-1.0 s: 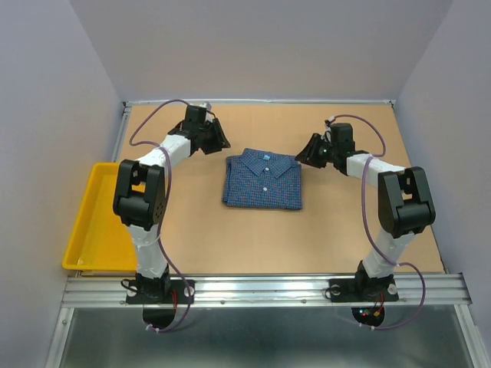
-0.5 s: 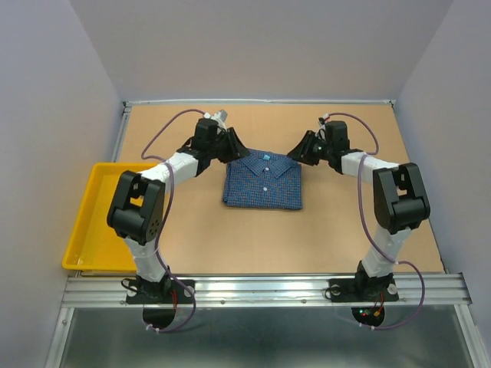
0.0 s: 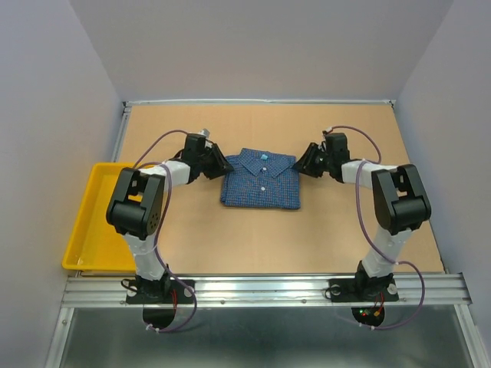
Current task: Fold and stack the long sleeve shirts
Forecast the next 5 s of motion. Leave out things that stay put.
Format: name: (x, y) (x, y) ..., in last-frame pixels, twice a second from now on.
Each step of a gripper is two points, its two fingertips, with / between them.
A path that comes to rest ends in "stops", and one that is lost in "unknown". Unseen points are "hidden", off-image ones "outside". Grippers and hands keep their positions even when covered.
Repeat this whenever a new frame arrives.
folded blue checked shirt: (261, 179) (261, 179) (272, 181) (280, 184) (297, 172) (319, 149) (342, 126) (351, 117) stops
robot's left gripper: (227, 172)/(233, 168) (219, 180)/(231, 175) (243, 196)/(247, 195) (260, 206)/(264, 204) (249, 206)/(259, 202) (184, 165)/(201, 158) (169, 167)/(188, 161) (165, 167)/(184, 160) (135, 143)/(162, 134) (77, 190)/(107, 174) (73, 215)/(100, 200)
robot's right gripper: (292, 167)/(297, 170) (295, 176)/(307, 186) (287, 199)/(295, 214) (293, 195)/(299, 214) (291, 197)/(292, 201) (313, 176)/(313, 176) (352, 144)/(352, 144) (357, 121)/(357, 137) (378, 104)/(389, 125) (419, 128)/(446, 144) (417, 171)/(448, 184)

